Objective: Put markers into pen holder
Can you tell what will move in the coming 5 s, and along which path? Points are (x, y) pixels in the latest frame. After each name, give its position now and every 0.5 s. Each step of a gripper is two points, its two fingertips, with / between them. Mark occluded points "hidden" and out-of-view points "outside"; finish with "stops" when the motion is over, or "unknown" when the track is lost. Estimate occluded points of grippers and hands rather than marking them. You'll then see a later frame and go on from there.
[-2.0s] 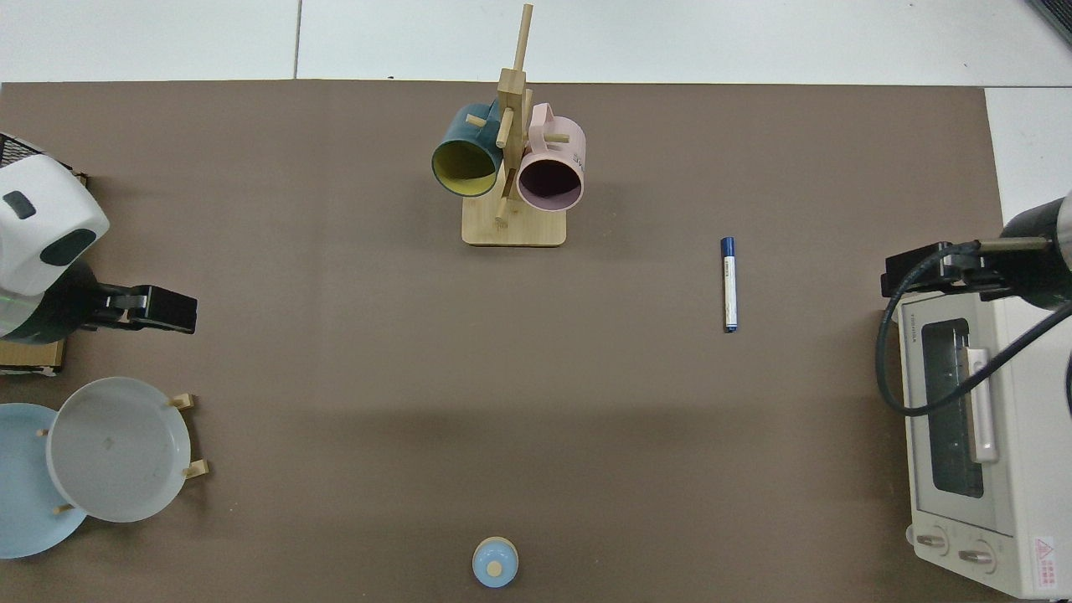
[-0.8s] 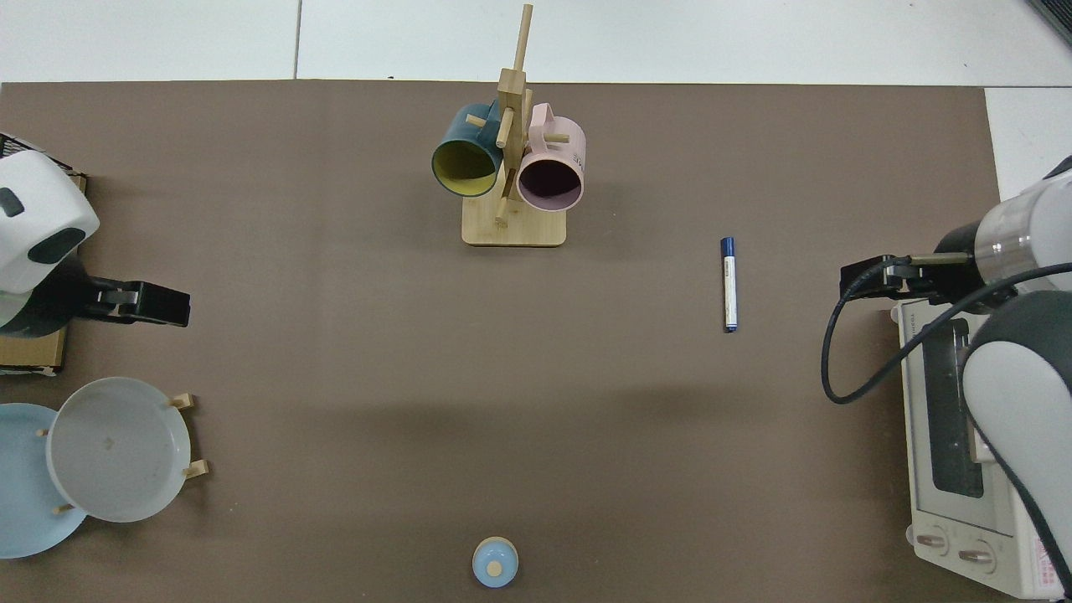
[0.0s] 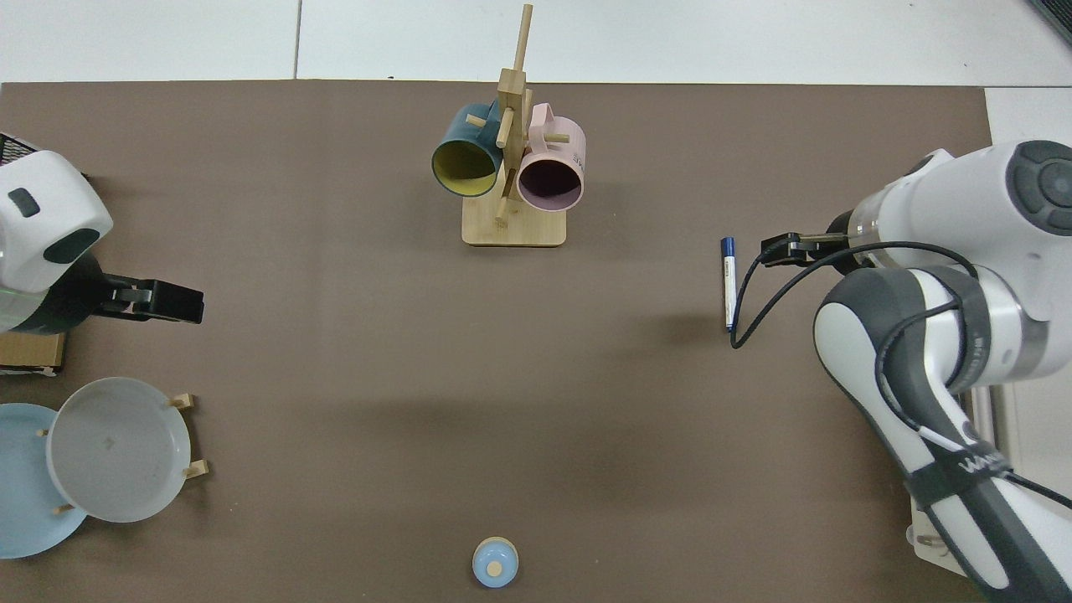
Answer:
white marker with blue cap: (729, 285) (729, 285) (729, 285) hidden hidden hidden (705, 276) (698, 283) (640, 318) (584, 336) (543, 344)
robot's left gripper: (196, 313)/(108, 307) (201, 319)/(114, 313) (202, 325)/(116, 319) (204, 330)/(118, 325) (207, 334)/(122, 329) (207, 334)/(123, 329) (210, 319)/(125, 313) (208, 311)/(121, 304) (244, 322)/(160, 300) (332, 367)/(267, 320) (381, 380)/(327, 324)
robot's right gripper: (835, 262)/(768, 260) (772, 247)/(711, 245) (754, 254)/(698, 251) (762, 264)/(706, 259) (754, 273)/(711, 265) (731, 269)/(721, 267) (711, 263)/(701, 261) (709, 263)/(698, 260) (656, 304)/(644, 298) (606, 317)/(596, 307) (566, 334)/(556, 322)

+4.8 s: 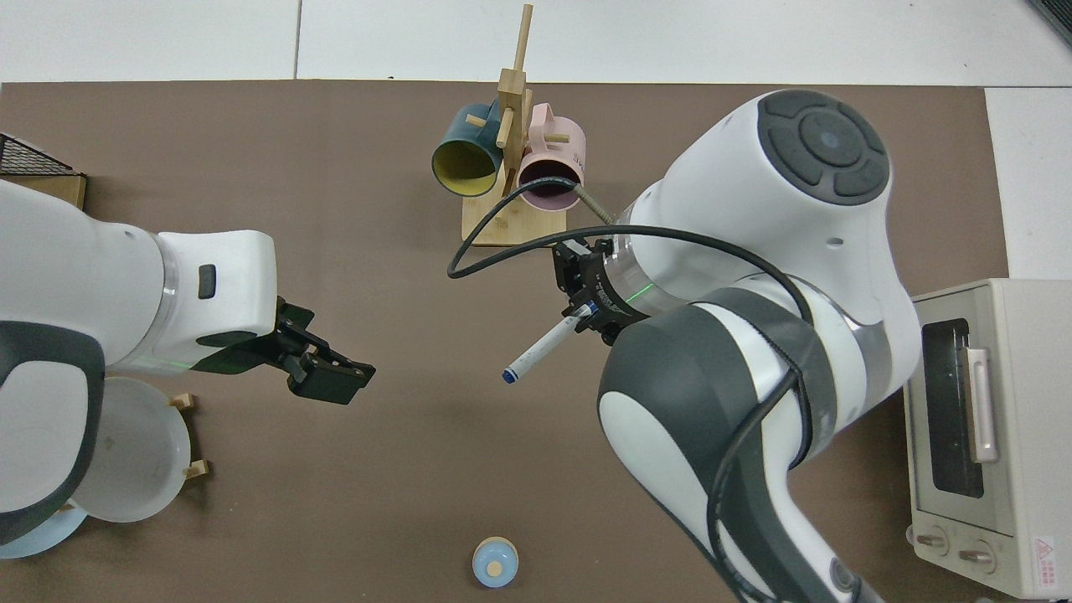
white marker with blue cap: (553, 340) (522, 351) (509, 359) (503, 367) (501, 371) (502, 369) (485, 367) (444, 365) (328, 357) (174, 346) (41, 315)
robot's left gripper: (366, 373)/(309, 323) (442, 407)/(392, 340) (493, 431)/(442, 363) (494, 417)/(457, 370) (485, 395)/(475, 384) (484, 396)/(474, 385) (463, 396)/(452, 385) (427, 394)/(417, 383) (320, 386)/(310, 375) (129, 371)/(120, 358) outside
robot's right gripper: (581, 324)/(571, 313) (554, 340)/(545, 328) (540, 351)/(532, 338) (534, 357)/(526, 344) (530, 363)/(522, 350) (541, 378)/(509, 336) (719, 322)/(643, 278) (934, 265)/(839, 271) (963, 273)/(872, 276) (953, 283)/(864, 279) (960, 283)/(871, 278)

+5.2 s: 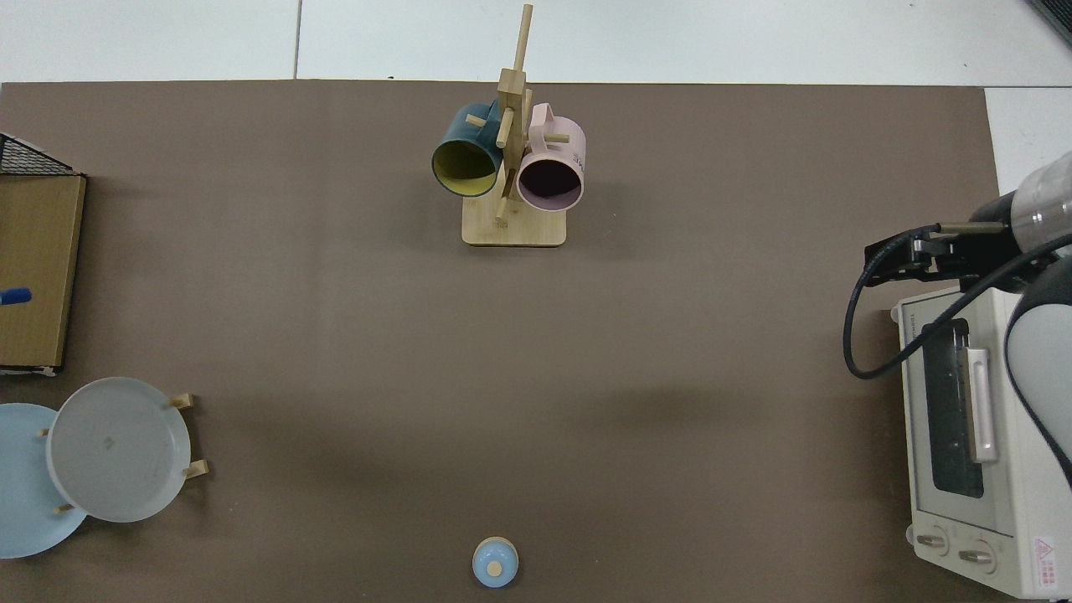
robot's left gripper: outside outside outside outside outside outside outside (123, 286)/(57, 226) (224, 286)/(137, 270) (232, 273)/(142, 285) (220, 273)/(129, 287)

